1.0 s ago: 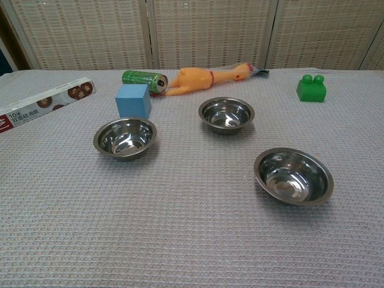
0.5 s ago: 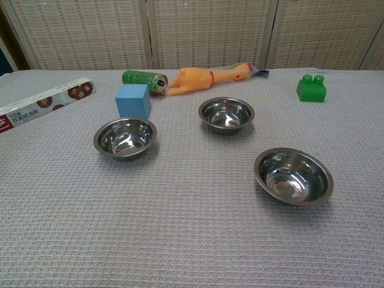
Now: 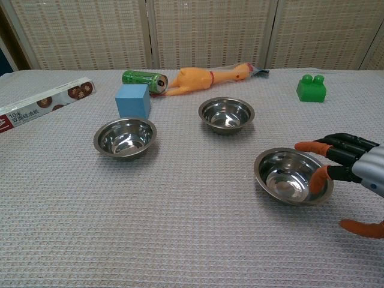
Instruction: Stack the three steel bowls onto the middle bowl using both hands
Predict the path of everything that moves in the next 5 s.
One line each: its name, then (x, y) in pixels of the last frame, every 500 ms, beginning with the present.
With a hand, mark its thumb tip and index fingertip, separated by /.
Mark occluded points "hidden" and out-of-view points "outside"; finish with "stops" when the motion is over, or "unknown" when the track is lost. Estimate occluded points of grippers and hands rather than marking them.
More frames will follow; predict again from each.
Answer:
steel bowl: (293, 177) (292, 176) (272, 150) (263, 99) (235, 108) (224, 113) stops
steel bowl: (125, 139) (125, 139) (125, 139) (125, 139) (125, 139) (125, 139) (125, 139) (125, 139) (132, 132) (162, 101) (203, 93)
left robot hand: outside outside outside outside outside outside (50, 178)/(80, 134) (80, 171)/(103, 141) (113, 156)/(120, 145) (146, 123)/(147, 119) (186, 109)/(188, 105)
right robot hand: (340, 223)/(314, 191) (301, 206)/(296, 199) (290, 174)/(288, 167) (274, 121)/(272, 111) (249, 120)/(239, 100) (302, 115)/(286, 63) outside outside outside outside outside

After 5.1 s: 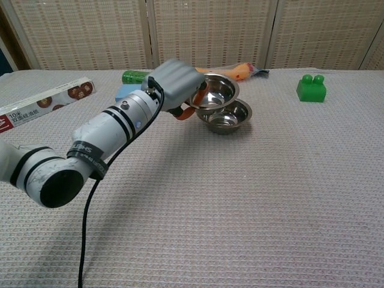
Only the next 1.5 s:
steel bowl: (211, 94) (222, 108) (224, 113) (223, 113)
left robot hand: (194, 108)/(196, 104) (209, 118)/(217, 108) (186, 120)/(202, 99) (142, 123)/(154, 98)

